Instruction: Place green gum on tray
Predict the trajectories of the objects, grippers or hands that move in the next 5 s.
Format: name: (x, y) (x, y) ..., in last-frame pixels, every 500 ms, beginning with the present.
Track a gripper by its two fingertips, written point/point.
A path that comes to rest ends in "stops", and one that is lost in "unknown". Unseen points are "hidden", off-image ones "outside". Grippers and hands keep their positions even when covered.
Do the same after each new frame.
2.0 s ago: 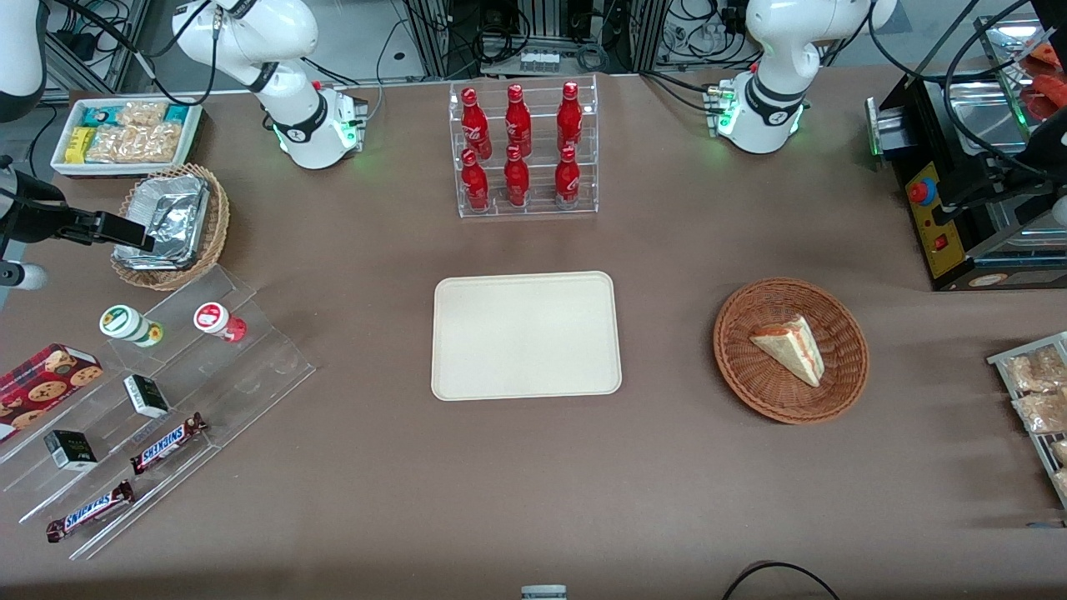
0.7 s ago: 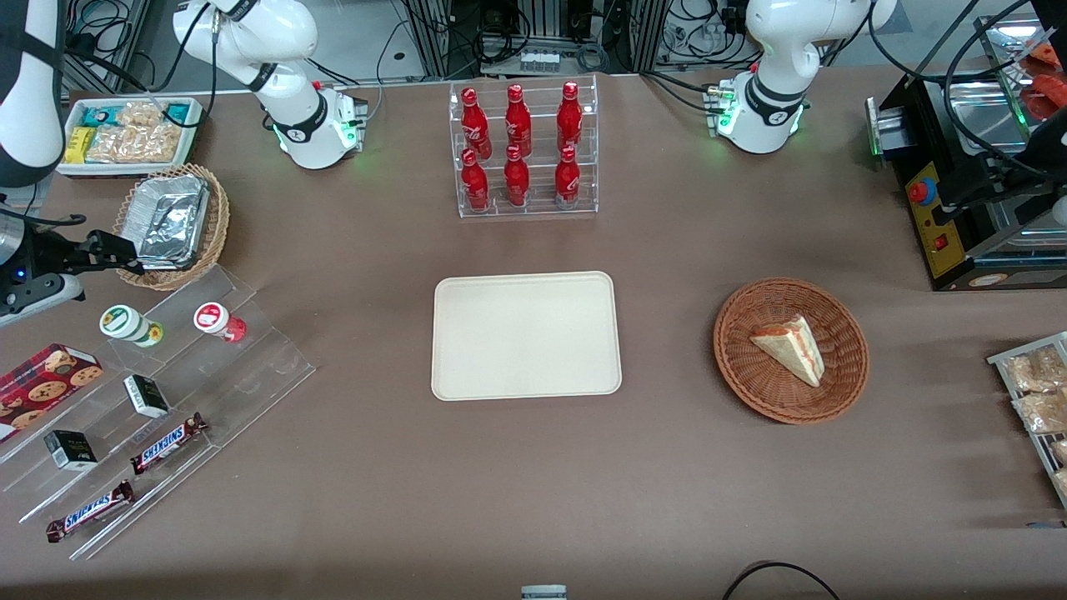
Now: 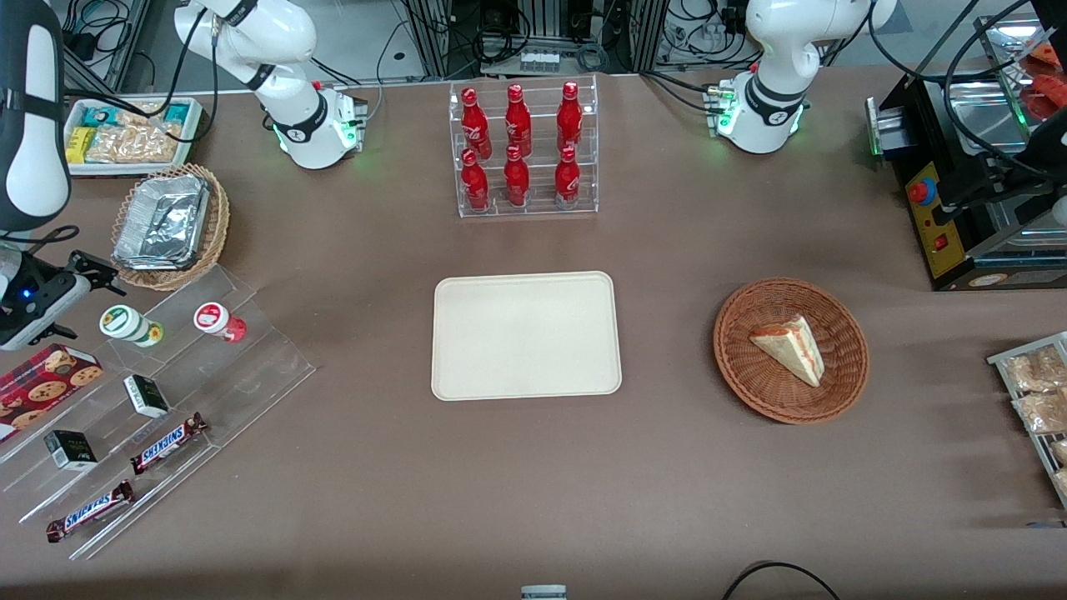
green-lidded gum bottle: (130, 325) (130, 325) (130, 325) (149, 329) (169, 332) (208, 334) (297, 331) hidden hidden hidden hidden
gripper: (75, 332)/(120, 293) (84, 344)/(127, 306) (100, 344)/(138, 310) (110, 339)/(135, 316) (118, 341)/(145, 317) (187, 345)/(215, 322) (282, 334)/(311, 316) (364, 338)/(394, 326) (445, 342)/(475, 335) (487, 334)/(516, 331) (494, 334)/(521, 331)

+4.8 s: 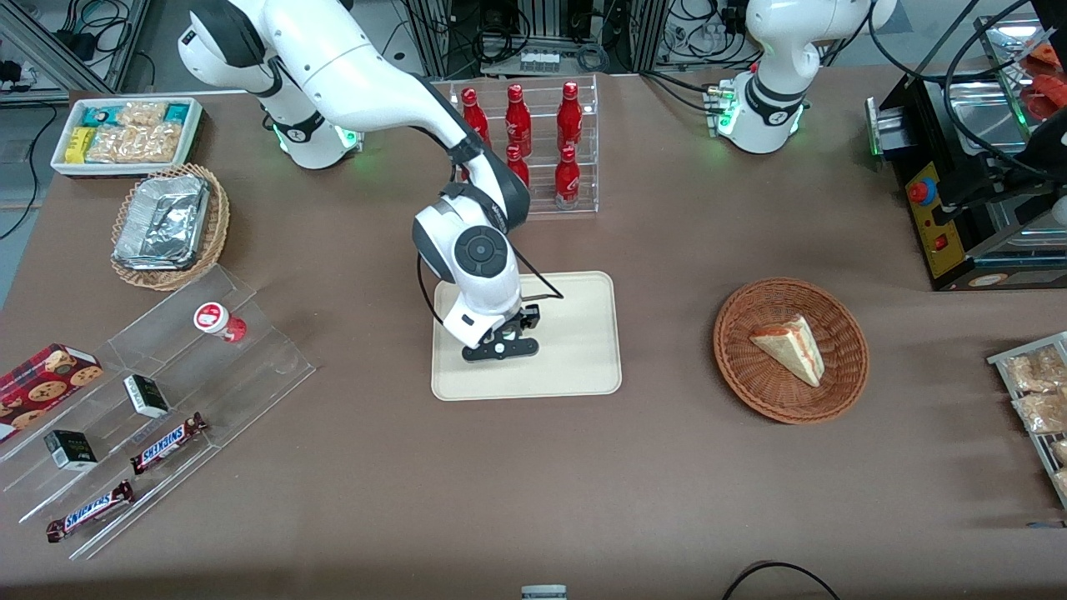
gripper: (491, 334)/(519, 331) (496, 334)/(523, 330) (494, 334)/(538, 327) (498, 334)/(542, 328) (497, 336)/(541, 329) (484, 342)/(528, 332) (458, 337)/(505, 327) (392, 346)/(442, 332) (295, 355)/(349, 348) (206, 346)/(260, 341) (133, 308)/(187, 304)

